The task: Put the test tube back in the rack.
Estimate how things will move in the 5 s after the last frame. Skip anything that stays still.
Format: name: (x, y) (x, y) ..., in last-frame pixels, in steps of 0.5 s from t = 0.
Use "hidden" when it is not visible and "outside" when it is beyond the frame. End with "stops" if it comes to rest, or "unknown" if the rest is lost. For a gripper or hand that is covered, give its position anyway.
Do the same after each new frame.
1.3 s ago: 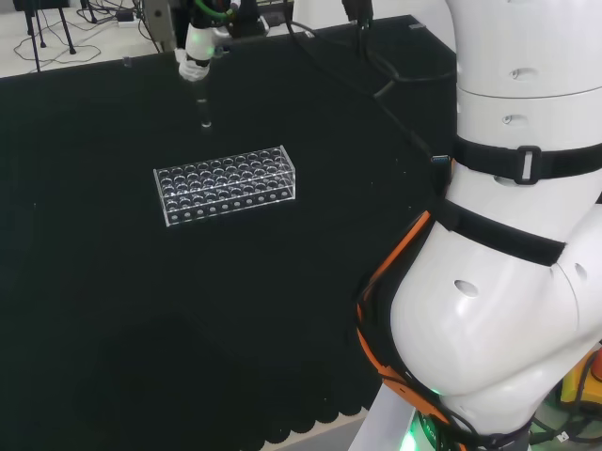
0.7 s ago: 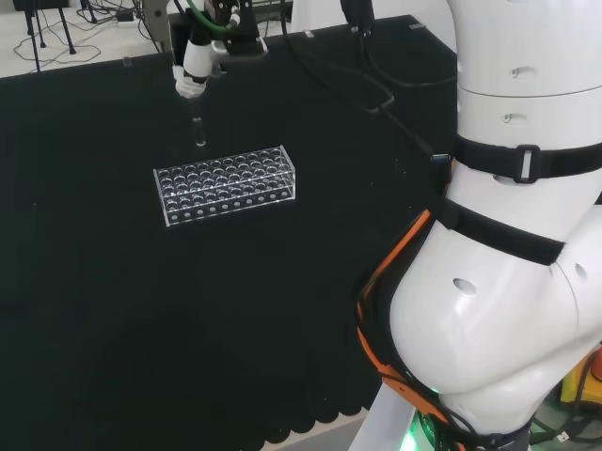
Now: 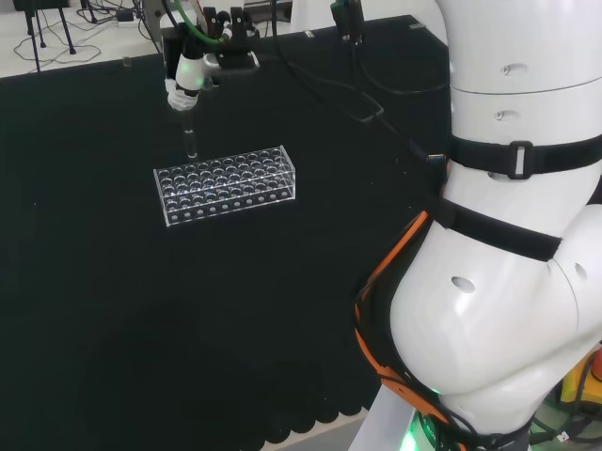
clear glass test tube: (187, 126) (192, 131) (197, 137) (199, 139) (199, 139) (198, 140) (199, 145) (199, 148) (200, 153) (200, 158) (201, 164)
robot's hand: (186, 97) (193, 107) (197, 111) (198, 111) (198, 111) (197, 112) (197, 116) (198, 121) (198, 124) (198, 132) (199, 139)

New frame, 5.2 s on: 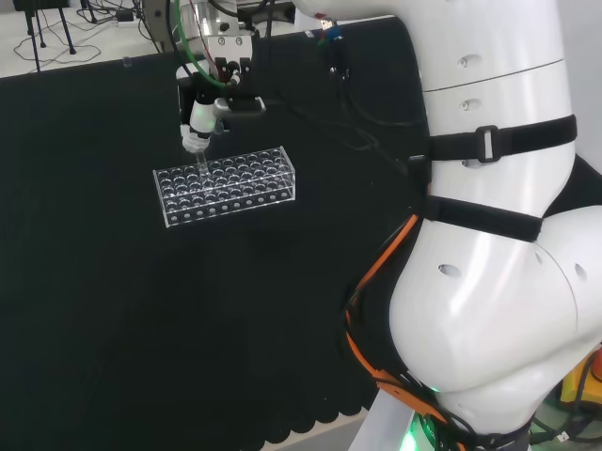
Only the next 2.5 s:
clear glass test tube: (201, 166) (202, 169) (203, 175) (204, 181) stops
robot's hand: (199, 140) (199, 143) (199, 149) (200, 158) (201, 166) (186, 135)

